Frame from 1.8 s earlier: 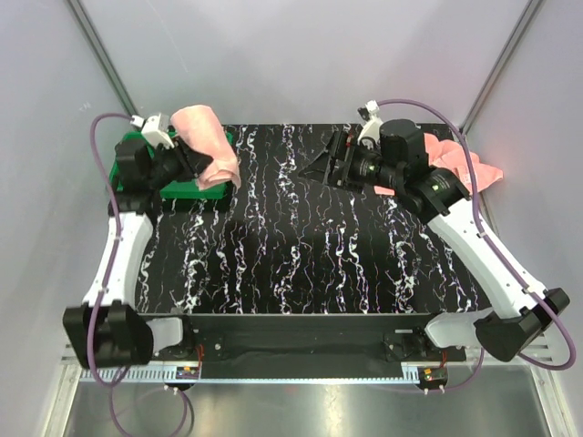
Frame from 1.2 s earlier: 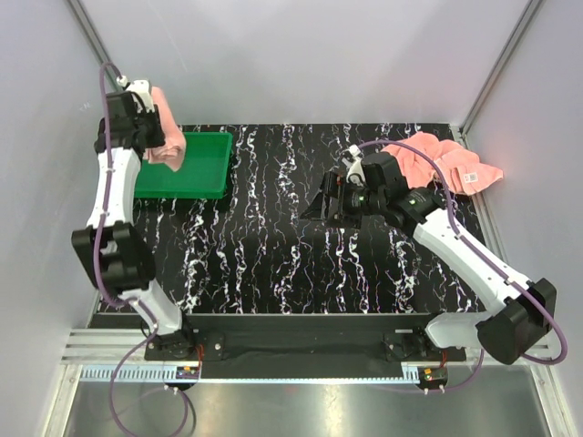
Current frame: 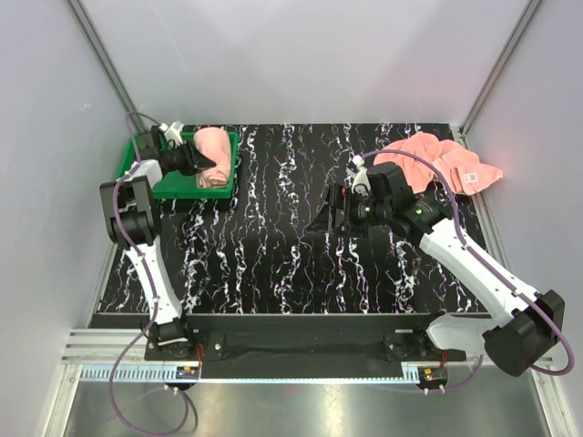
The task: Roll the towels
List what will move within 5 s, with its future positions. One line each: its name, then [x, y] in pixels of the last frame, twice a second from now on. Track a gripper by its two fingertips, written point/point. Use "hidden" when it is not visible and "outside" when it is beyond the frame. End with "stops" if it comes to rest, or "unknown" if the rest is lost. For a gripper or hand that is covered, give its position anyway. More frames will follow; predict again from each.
rolled pink towel: [212, 157] [212, 157] [211, 158] [201, 158] [194, 158] [208, 157] [223, 157] stops
robot's left gripper: [212, 166]/[216, 164] [212, 167]/[216, 162] [202, 171]/[208, 159] [187, 177]/[197, 163] [182, 169]/[183, 168] [201, 168]/[202, 166] [218, 177]/[223, 164] [212, 176]/[215, 158] [201, 176]/[202, 157] [178, 176]/[189, 157] [154, 147]/[171, 128]
robot's right gripper: [309, 229]/[332, 233] [308, 229]/[331, 234] [308, 230]/[331, 235] [310, 231]/[334, 236] [312, 232]/[336, 237] [313, 231]/[337, 235] [312, 230]/[336, 234] [312, 227]/[337, 232] [313, 228]/[338, 233] [314, 229]/[339, 233] [314, 212]/[341, 213]

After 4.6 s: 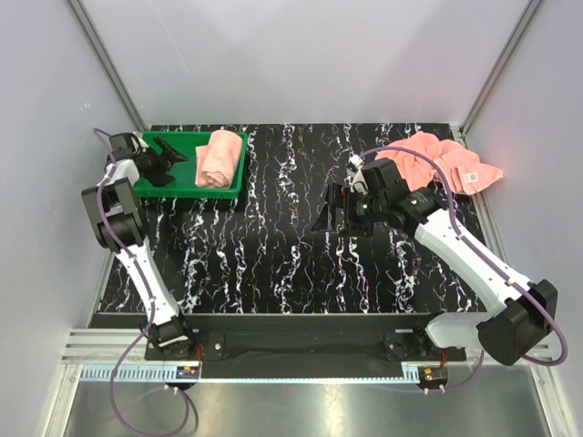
pink towel with white label: [439, 165] [439, 165] [439, 165] [439, 165] [439, 165] [440, 166] [438, 169] [394, 192] [344, 217] [328, 225] [328, 225]
robot's left gripper: [173, 177]/[186, 158] [157, 134]/[177, 117] [200, 166]/[230, 164] [204, 169]/[234, 168] [208, 172]/[237, 171] [209, 173]/[239, 172] [210, 173]/[239, 173] [202, 174]/[231, 172] [225, 201]/[252, 198] [230, 260]/[257, 255] [242, 261]/[254, 258]
robot's right gripper: [313, 229]/[339, 234] [312, 203]/[340, 204] [327, 171]/[357, 176] [365, 166]/[391, 175] [371, 188]/[392, 193] [377, 189]/[385, 191] [377, 196]/[377, 196] [281, 232]/[304, 235] [356, 202]/[379, 209] [363, 225]/[385, 228] [375, 226]/[375, 226]

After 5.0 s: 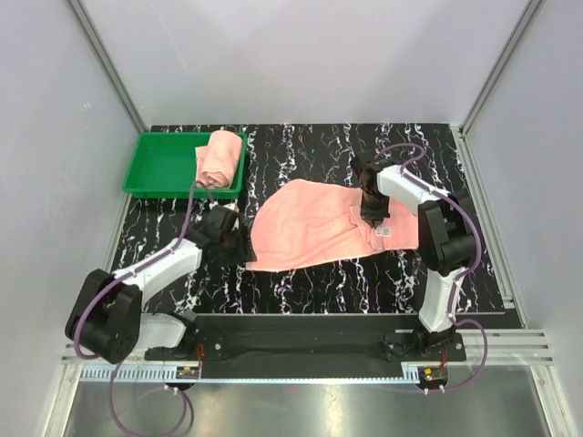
pink towel with white label: [328, 225] [331, 224] [348, 224] [352, 224] stops
robot's right gripper: [375, 226]/[376, 226] [406, 203]/[406, 203] [438, 211]/[454, 236] [454, 212]/[471, 237] [462, 215]/[477, 234] [454, 202]/[470, 216] [455, 211]/[462, 216] [453, 213]/[463, 220] [454, 207]/[464, 214] [451, 212]/[460, 219] [453, 217]/[456, 218]

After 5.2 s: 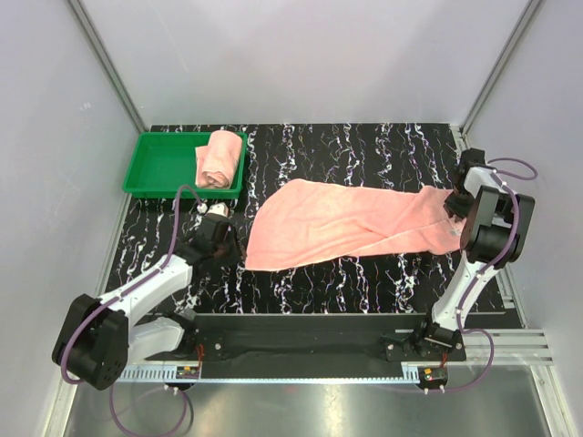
pink towel with white label: [353, 224] [353, 225] [353, 225] [352, 224] [349, 224] [347, 223] [345, 222] [343, 243] [350, 246] [344, 222] [345, 221]
robot's left gripper: [235, 256]/[245, 253] [235, 257]/[245, 254] [235, 257]/[245, 254] [237, 255]/[255, 251] [240, 268]/[257, 264] [257, 259]/[257, 259] [235, 219]/[235, 219] [201, 213]/[201, 213] [239, 194]/[239, 194] [243, 166]/[256, 161] [226, 173]/[250, 163]
robot's right gripper: [453, 218]/[458, 221] [454, 223]/[460, 227] [460, 227]/[460, 227] [469, 195]/[469, 195] [448, 200]/[448, 200] [447, 198]/[447, 198] [466, 171]/[466, 171] [497, 181]/[497, 181] [443, 183]/[443, 183] [434, 167]/[434, 167] [432, 156]/[450, 175]

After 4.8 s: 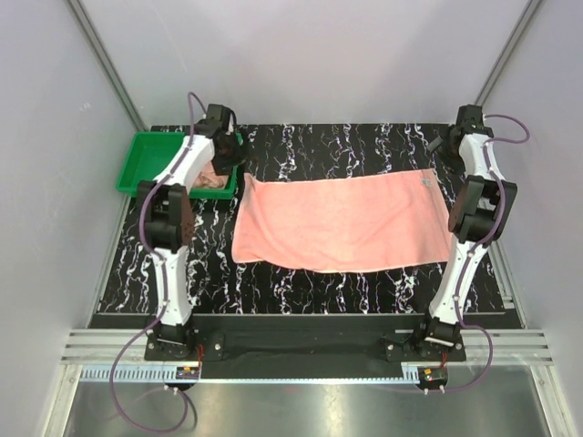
robot's left gripper: [232, 172]/[255, 162] [215, 228]/[240, 218] [221, 259]/[241, 250] [237, 258]/[237, 258] [228, 246]/[228, 246] [233, 248]/[233, 248] [233, 248]/[233, 248] [231, 249]/[231, 249] [226, 254]/[226, 254] [226, 258]/[226, 258] [225, 259]/[225, 259]
robot's right gripper: [431, 156]/[447, 174] [436, 162]/[457, 183] [429, 184]/[451, 205] [423, 196]/[446, 217] [441, 234]/[456, 258] [451, 246]/[460, 260] [456, 249]/[459, 255] [466, 236]/[466, 236] [461, 213]/[473, 236] [440, 240]/[454, 264] [450, 243]/[454, 250]

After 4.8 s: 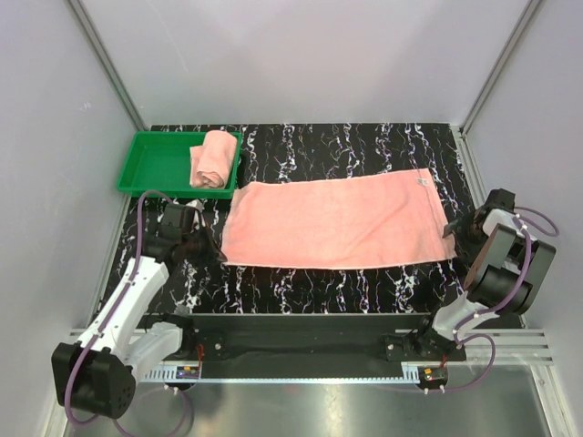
pink towel with white label: [339, 220] [337, 222] [340, 232] [346, 241] [351, 237] [351, 230] [352, 226] stops
robot's left gripper: [225, 258]/[225, 258] [225, 258]/[225, 258] [223, 258]/[223, 258] [224, 282]/[224, 282] [234, 229]/[234, 229] [238, 210]/[238, 210] [238, 207]/[238, 207] [227, 198]/[252, 186] [213, 218]/[239, 206] [225, 236]/[247, 225] [236, 229]/[242, 225]
robot's right gripper: [446, 238]/[458, 257] [449, 243]/[449, 243] [460, 227]/[460, 227] [476, 240]/[476, 240] [464, 225]/[464, 225] [463, 216]/[463, 216] [461, 213]/[461, 213] [455, 197]/[466, 222] [467, 202]/[481, 229] [457, 214]/[471, 241] [453, 220]/[467, 246]

